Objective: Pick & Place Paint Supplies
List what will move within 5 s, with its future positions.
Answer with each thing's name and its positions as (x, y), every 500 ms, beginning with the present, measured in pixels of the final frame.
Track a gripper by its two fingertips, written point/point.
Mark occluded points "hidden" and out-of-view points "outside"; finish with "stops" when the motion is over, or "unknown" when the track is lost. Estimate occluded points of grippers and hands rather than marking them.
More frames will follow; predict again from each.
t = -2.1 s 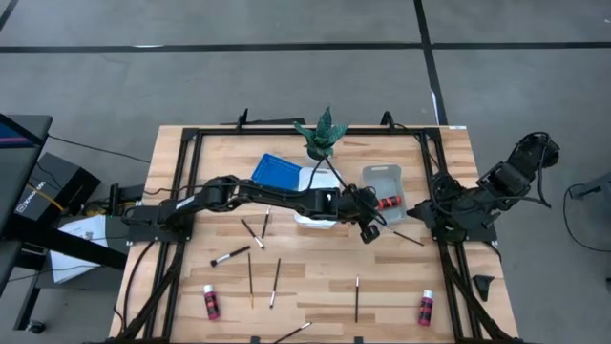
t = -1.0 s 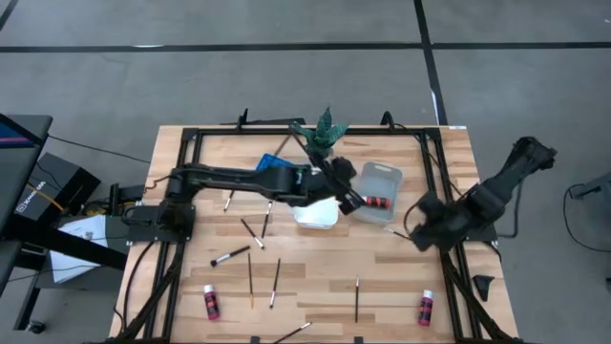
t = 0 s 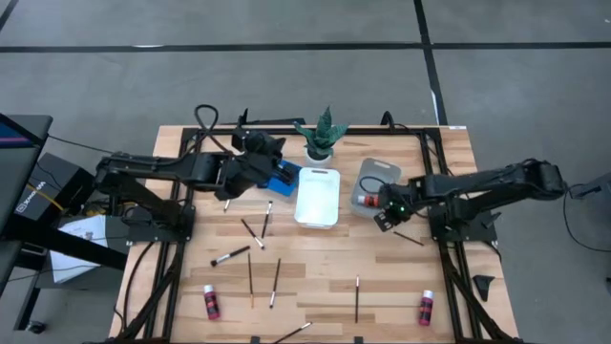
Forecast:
orange paint bottle: (372, 201) (368, 187) (368, 186) (364, 194) (368, 187) stops
robot's left gripper: (285, 138)/(285, 138) (279, 142)/(279, 142) (256, 188)/(256, 188) (252, 176)/(252, 176) (252, 159)/(252, 159) (250, 173)/(250, 173) (254, 172)/(254, 172) (253, 176)/(253, 176) (255, 178)/(255, 178) (257, 184)/(257, 184) (260, 193)/(260, 193)
robot's right gripper: (387, 220)/(387, 220) (377, 209)/(377, 209) (380, 210)/(380, 210) (384, 223)/(384, 223) (387, 224)/(387, 224) (388, 226)/(388, 226) (388, 225)/(388, 225) (400, 210)/(400, 210) (396, 191)/(396, 191) (393, 189)/(393, 189) (396, 232)/(396, 232)

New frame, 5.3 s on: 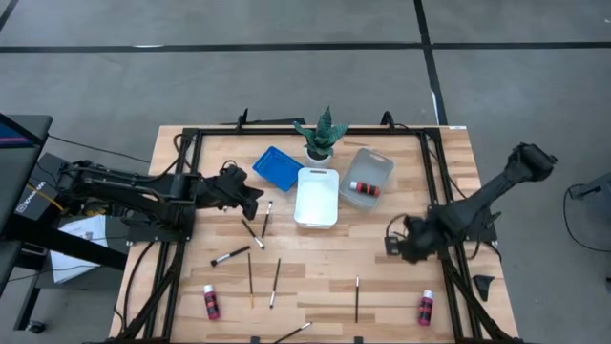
pink paint bottle: (426, 308) (426, 308) (425, 308) (421, 311) (414, 312) (410, 313) (414, 314) (421, 315) hidden hidden hidden
robot's right gripper: (404, 259)/(404, 259) (416, 288)/(425, 287) (422, 313)/(436, 310) (410, 320)/(424, 317) (398, 304)/(411, 301) (396, 299)/(408, 297) (399, 300)/(408, 298) (400, 301)/(410, 299) (409, 327)/(414, 315) (420, 331)/(415, 317) (413, 328)/(407, 316)

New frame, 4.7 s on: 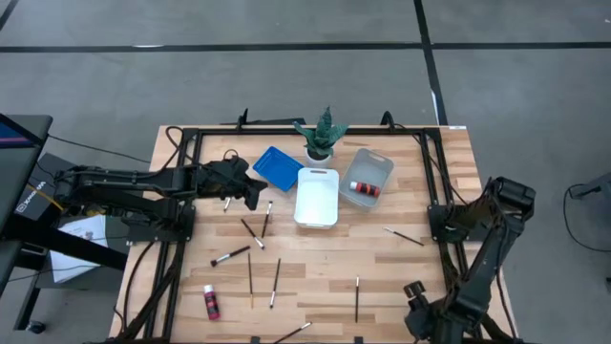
pink paint bottle: hidden hidden hidden hidden (426, 306) (426, 306) (424, 303) hidden (330, 239) (315, 254) (316, 255)
robot's left gripper: (268, 184)/(268, 184) (269, 182)/(269, 182) (270, 181)/(270, 181) (271, 185)/(271, 185) (271, 185)/(271, 185) (271, 185)/(271, 185) (272, 188)/(272, 188) (272, 195)/(272, 195) (272, 198)/(272, 198) (270, 196)/(270, 196) (270, 193)/(270, 193)
robot's right gripper: (418, 330)/(411, 317) (413, 328)/(407, 316) (408, 326)/(405, 317) (406, 323)/(402, 312) (409, 321)/(405, 310) (412, 318)/(408, 310) (393, 298)/(392, 290) (341, 232)/(344, 225) (318, 237)/(322, 230) (305, 252)/(308, 245) (310, 253)/(312, 246)

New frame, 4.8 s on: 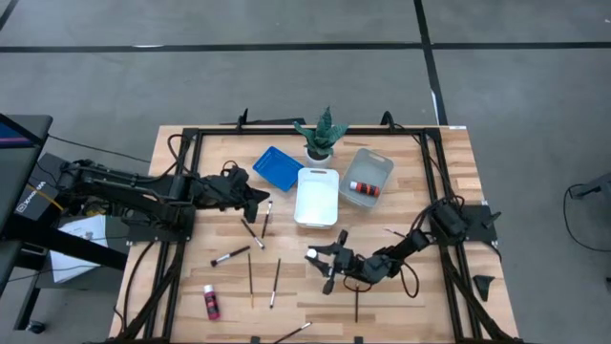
robot's left gripper: (270, 194)/(270, 194) (270, 193)/(270, 193) (270, 197)/(270, 197) (270, 197)/(270, 197) (270, 200)/(270, 200) (270, 211)/(270, 211) stops
robot's right gripper: (306, 255)/(309, 248) (314, 253)/(316, 245) (314, 256)/(316, 248) (313, 257)/(316, 249) (312, 257)/(316, 244) (315, 253)/(319, 238) (329, 256)/(328, 240) (323, 264)/(321, 248) (322, 261)/(320, 246) (320, 264)/(318, 248) (319, 258)/(318, 249)

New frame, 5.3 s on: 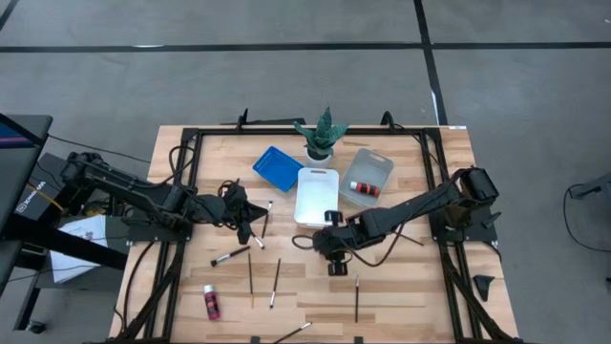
robot's left gripper: (268, 211)/(268, 211) (268, 211)/(268, 211) (268, 200)/(268, 200) (268, 190)/(268, 190) (268, 188)/(268, 188) (268, 188)/(268, 188) (257, 202)/(258, 205) (228, 238)/(230, 245) (220, 248)/(222, 256) (216, 254)/(218, 261) (212, 258)/(214, 265)
robot's right gripper: (321, 251)/(321, 243) (351, 187)/(355, 181) (363, 156)/(368, 152) (363, 162)/(368, 159) (362, 165)/(367, 161) (359, 154)/(371, 146) (364, 144)/(375, 139) (363, 150)/(373, 145) stops

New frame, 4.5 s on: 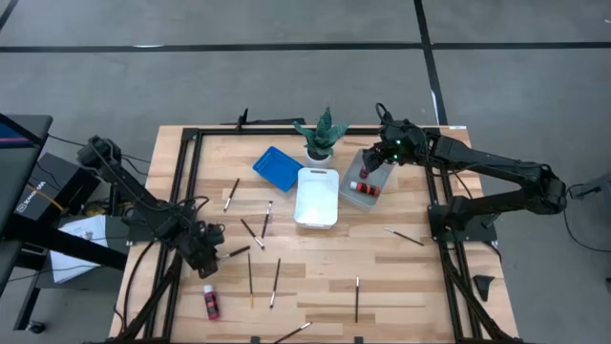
thick black paintbrush: (230, 255) (230, 255) (230, 255) (230, 255) (239, 248) (265, 218) (293, 188) (305, 185) (307, 191) (309, 195) (310, 202)
robot's left gripper: (216, 254)/(218, 261) (212, 258)/(214, 265) (212, 259)/(213, 266) (212, 262)/(212, 263) (219, 266)/(219, 266) (252, 226)/(252, 226) (287, 201)/(287, 201) (303, 203)/(303, 203) stops

